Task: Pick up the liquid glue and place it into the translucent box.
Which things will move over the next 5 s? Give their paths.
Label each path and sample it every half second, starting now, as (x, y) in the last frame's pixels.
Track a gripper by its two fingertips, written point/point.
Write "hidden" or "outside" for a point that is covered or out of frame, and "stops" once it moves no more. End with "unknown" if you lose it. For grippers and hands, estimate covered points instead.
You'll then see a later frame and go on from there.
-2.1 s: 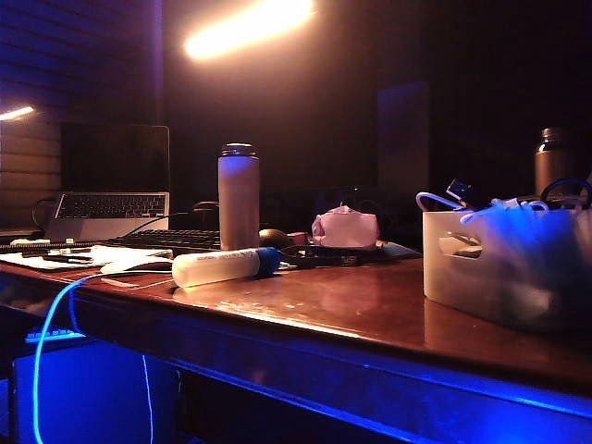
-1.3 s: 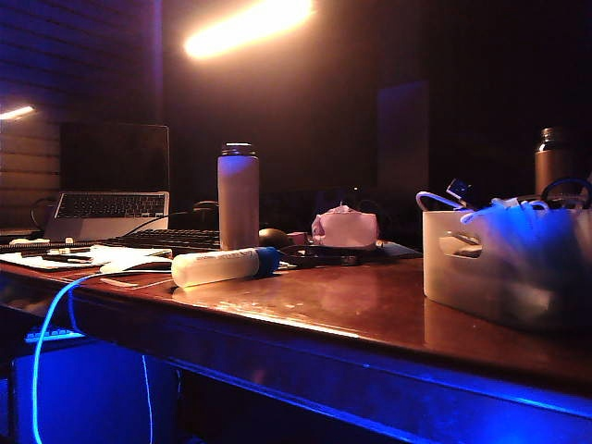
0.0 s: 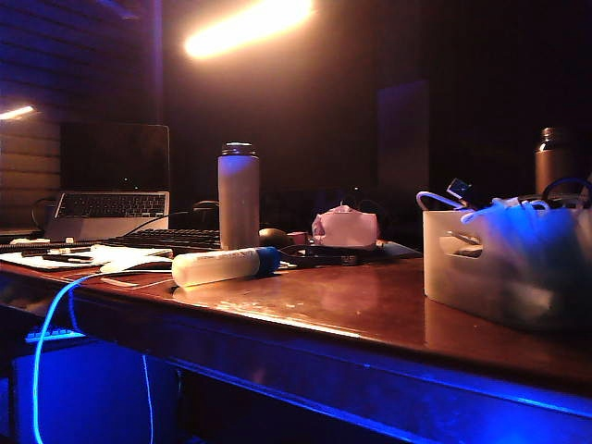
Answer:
liquid glue bottle with blue cap: (226, 265) (226, 265) (226, 265) (226, 265) (225, 265) (225, 266) (225, 266) (231, 238) (256, 143) (283, 69) (303, 37)
robot's left gripper: (136, 18)/(138, 17) (197, 146)/(199, 146) (201, 199)/(220, 196) (248, 209)/(287, 203) (232, 250)/(272, 254) (222, 263)/(261, 272) (227, 274)/(246, 280) (231, 263)/(245, 267) (264, 154)/(278, 154) (290, 69)/(305, 64) (313, 52)/(328, 45)

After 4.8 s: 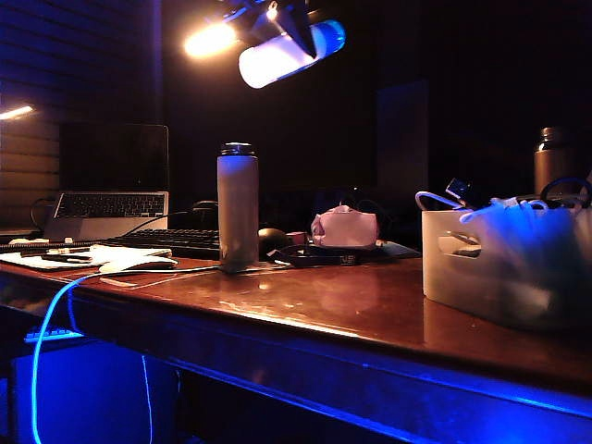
liquid glue bottle with blue cap: (292, 54) (317, 15) (325, 10) (326, 10) (355, 51) (405, 122) (452, 181) (490, 209) (500, 216) stops
translucent plastic box: (531, 266) (530, 266) (517, 264) (482, 258) (467, 256) stops
robot's left gripper: (301, 67)/(316, 61) (327, 24)/(342, 16) (336, 19)/(352, 9) (336, 20)/(352, 10) (356, 56)/(372, 47) (440, 125)/(459, 116) (445, 182)/(468, 174) (427, 175)/(487, 153) outside outside outside
robot's right gripper: outside outside outside (556, 263)/(556, 263) (579, 88)/(579, 88) outside outside outside outside outside outside

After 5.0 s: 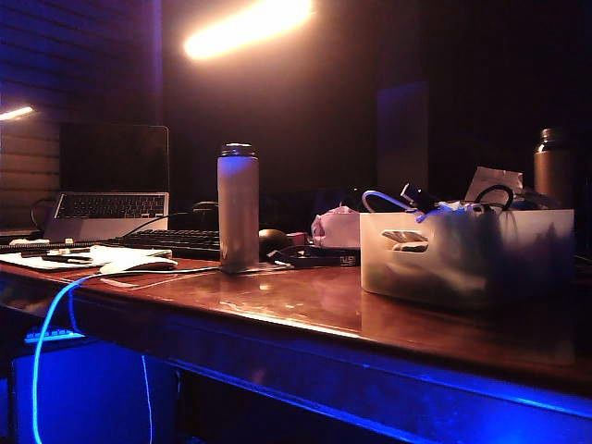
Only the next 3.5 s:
robot's left gripper: outside outside (73, 68)/(74, 67) (76, 200)/(77, 200) (71, 192)/(71, 191) outside/(1, 136) outside outside

